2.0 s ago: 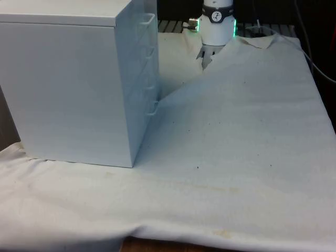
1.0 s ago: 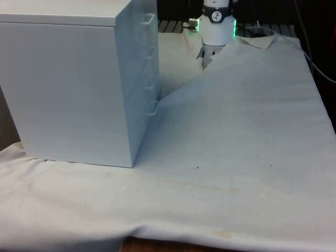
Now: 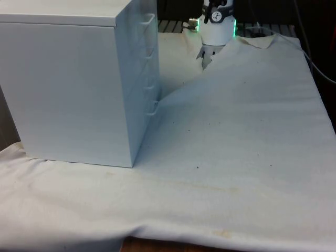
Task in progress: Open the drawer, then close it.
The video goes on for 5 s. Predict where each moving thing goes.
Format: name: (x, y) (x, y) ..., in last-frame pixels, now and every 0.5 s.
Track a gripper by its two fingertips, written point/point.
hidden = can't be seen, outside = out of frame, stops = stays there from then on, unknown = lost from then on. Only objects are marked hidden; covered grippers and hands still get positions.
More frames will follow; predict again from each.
white top drawer: (89, 25) (89, 25) (89, 25) (89, 25) (92, 26) (99, 26) (107, 25) (118, 25) (131, 25) (145, 27) (161, 29)
black two-finger gripper: (165, 11)/(206, 23) (152, 13)/(193, 29) (145, 16)/(185, 34) (142, 17)/(180, 37) (150, 22)/(164, 33) (157, 23)/(162, 30) (165, 21)/(170, 28) (174, 19)/(179, 26) (187, 19)/(191, 26) (202, 21)/(206, 28) (218, 23)/(223, 30)

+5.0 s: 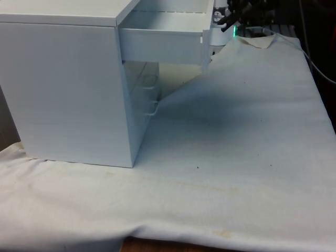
white top drawer: (161, 29) (170, 30) (171, 30) (172, 30) (170, 43) stops
black two-finger gripper: (218, 23)/(223, 30) (227, 25)/(232, 32) (228, 25)/(232, 32) (228, 24)/(233, 31) (219, 11)/(246, 41) (237, 12)/(262, 47) (245, 23)/(265, 55) (246, 42)/(254, 54) (239, 45)/(243, 52) (229, 45)/(232, 50) (220, 44)/(222, 48)

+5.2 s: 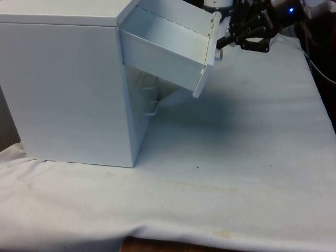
white top drawer: (168, 43) (159, 37) (150, 32) (138, 30) (124, 29) (109, 28) (95, 26) (89, 25) stops
black two-finger gripper: (216, 43)/(218, 47) (209, 31)/(211, 35) (202, 19)/(205, 23) (191, 13)/(193, 16) (176, 13)/(178, 16) (160, 13)/(162, 16) (144, 12)/(147, 16) (137, 11)/(140, 14) (144, 4)/(147, 7) (159, 4)/(162, 7) (173, 10)/(175, 13)

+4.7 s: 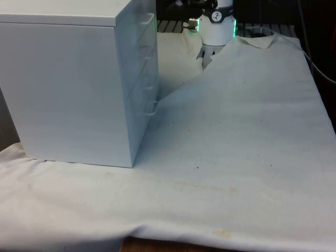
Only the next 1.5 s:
black two-finger gripper: (166, 7)/(169, 11) (178, 12)/(180, 15) (189, 16)/(191, 20) (196, 18)/(198, 22)

